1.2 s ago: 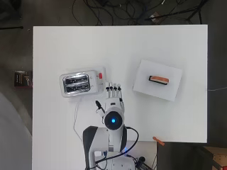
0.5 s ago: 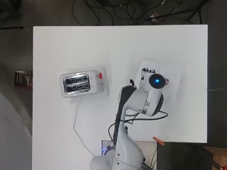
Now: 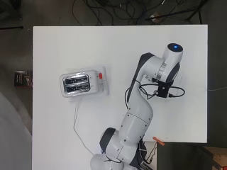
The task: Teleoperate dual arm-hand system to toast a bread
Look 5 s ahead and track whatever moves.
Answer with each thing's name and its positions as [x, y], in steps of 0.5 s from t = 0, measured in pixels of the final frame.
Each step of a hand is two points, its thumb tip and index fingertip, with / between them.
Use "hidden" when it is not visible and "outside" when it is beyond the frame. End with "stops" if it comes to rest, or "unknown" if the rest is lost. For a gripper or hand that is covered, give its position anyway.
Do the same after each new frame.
slice of bread: hidden hidden [132, 67] [101, 72] [78, 79] [71, 80] hidden hidden hidden [78, 79] [78, 79]
five-fingered robot hand: [151, 80]/[159, 70] [157, 79]/[159, 73] [142, 73]/[144, 67] [101, 76]/[102, 69] [79, 82]/[78, 75] [72, 84]/[70, 77] [68, 82]/[66, 75] [65, 81]/[64, 72] [83, 74]/[88, 62] [100, 68]/[112, 55] [101, 71]/[111, 59]

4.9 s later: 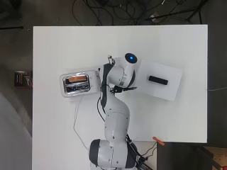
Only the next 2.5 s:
five-fingered robot hand: [99, 69]/[110, 58] [107, 77]/[115, 64] [105, 78]/[112, 66] [100, 77]/[108, 67] [98, 74]/[108, 63] [94, 67]/[104, 55]

